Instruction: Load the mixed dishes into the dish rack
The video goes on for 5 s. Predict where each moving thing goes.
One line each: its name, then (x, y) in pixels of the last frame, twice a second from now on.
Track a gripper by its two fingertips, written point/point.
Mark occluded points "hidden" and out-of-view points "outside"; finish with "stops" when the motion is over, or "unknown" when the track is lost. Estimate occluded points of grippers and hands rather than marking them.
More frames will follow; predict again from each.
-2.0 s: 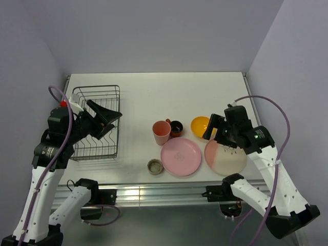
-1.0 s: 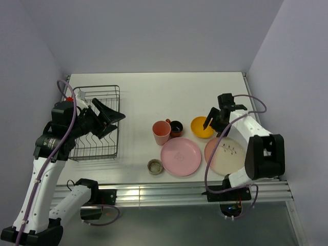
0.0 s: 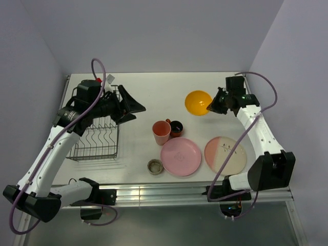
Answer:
yellow bowl: (198, 103) (172, 109) (164, 108) (162, 110) (162, 111) (161, 111) (159, 113) (156, 117) (128, 104) (99, 96) (101, 111)
robot's left gripper: (135, 116)/(144, 108) (148, 110)/(154, 102) (153, 115)/(158, 106) (155, 115)/(158, 106) (155, 115)/(157, 108) (152, 117)/(156, 110) (151, 118)/(155, 111) (148, 122)/(153, 115) (123, 105)/(131, 99) (93, 98)/(104, 93) (86, 101)/(86, 101)
robot's right gripper: (208, 109)/(208, 109) (181, 113)/(181, 113) (170, 112)/(170, 112) (168, 115)/(168, 115) (168, 115)/(168, 115) (167, 112)/(168, 113) (166, 111)/(169, 113) (164, 105)/(171, 108) (177, 104)/(187, 108) (177, 123)/(187, 127) (178, 125)/(188, 129)

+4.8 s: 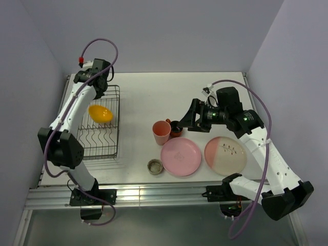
yellow bowl: (100, 114) (103, 105) (100, 103) (101, 104) (103, 105) (100, 106) (98, 106) (105, 103) (109, 101) (109, 102) (106, 99)
robot's left gripper: (89, 99)/(89, 99) (87, 102)/(87, 102) (89, 101)/(98, 99) (100, 105)/(108, 104) (103, 107)/(111, 107) (105, 108)/(107, 108) (107, 103)/(107, 103) (109, 96)/(110, 96) (107, 96)/(107, 95) (105, 97)/(105, 97) (105, 96)/(104, 96)

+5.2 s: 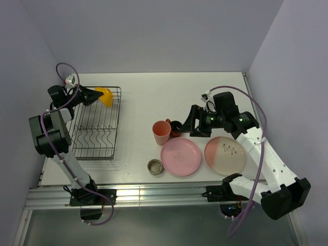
yellow bowl: (104, 97) (105, 100) (107, 101) (108, 102) (108, 103) (106, 106) (104, 107) (100, 109) (100, 109) (101, 109) (104, 106)
robot's left gripper: (103, 94)/(103, 93) (104, 97)/(104, 97) (105, 99)/(105, 98) (107, 99)/(107, 99) (107, 100)/(107, 100) (106, 110)/(107, 102) (88, 105)/(95, 93) (84, 105)/(94, 94) (88, 110)/(88, 110) (91, 111)/(91, 111) (98, 105)/(98, 105)

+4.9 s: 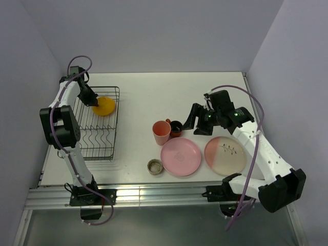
small speckled cup: (155, 167) (155, 167) (155, 167) (155, 167) (155, 167) (155, 167) (155, 167) (156, 168) (154, 159) (176, 140) (174, 134)
robot's left gripper: (97, 106)/(97, 106) (101, 109)/(101, 108) (88, 102)/(95, 96) (127, 133)/(134, 129) (140, 160)/(148, 158) (144, 164)/(151, 163) (145, 168)/(151, 167) (149, 169)/(149, 169) (147, 160)/(147, 160) (170, 139)/(170, 139) (168, 133)/(168, 133)
robot's right gripper: (183, 128)/(194, 132) (186, 128)/(198, 132) (185, 126)/(196, 130) (183, 132)/(194, 135) (184, 134)/(195, 136) (185, 133)/(196, 135) (187, 132)/(198, 134) (187, 132)/(198, 135) (180, 130)/(190, 132) (167, 124)/(169, 127) (172, 121)/(169, 121)

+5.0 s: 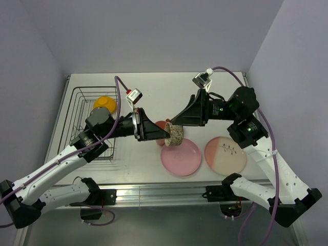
small speckled cup: (174, 134) (171, 130) (167, 125) (164, 125) (163, 130) (155, 130) (137, 135) (118, 139) (104, 139) (100, 150) (103, 150)
robot's left gripper: (169, 133)/(169, 133) (166, 129)/(166, 129) (162, 124)/(162, 124) (160, 124)/(160, 124) (157, 124)/(154, 115) (127, 108)/(136, 95) (76, 111)/(89, 94) (53, 132)/(66, 112) (44, 141)/(57, 119) (40, 142)/(52, 120) (40, 140)/(52, 118)
robot's right gripper: (172, 121)/(169, 122) (172, 118)/(169, 118) (167, 119)/(165, 118) (165, 121)/(163, 120) (163, 127)/(163, 127) (155, 126)/(159, 126) (130, 135)/(140, 131) (112, 140)/(123, 133) (100, 143)/(110, 134) (94, 152)/(103, 142) (97, 152)/(106, 142)

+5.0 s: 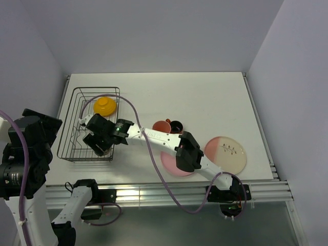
red mug with black interior: (175, 128) (175, 128) (175, 128) (175, 128) (175, 128) (175, 128) (175, 128) (175, 128) (175, 128) (175, 125) (176, 114)
robot's left gripper: (40, 140)/(52, 118) (43, 139)/(55, 117) (46, 138)/(58, 117) (47, 138)/(60, 117) (50, 124)/(65, 106) (87, 114)/(100, 102) (122, 115)/(137, 107) (122, 114)/(137, 106) (120, 115)/(135, 106) (118, 117)/(132, 108) (121, 111)/(134, 102)
robot's right gripper: (98, 152)/(106, 142) (99, 155)/(108, 145) (99, 155)/(108, 145) (98, 156)/(108, 144) (96, 136)/(109, 126) (167, 113)/(183, 111) (184, 122)/(197, 123) (179, 127)/(190, 128) (178, 130)/(186, 130) (181, 129)/(182, 129) (185, 121)/(186, 121)

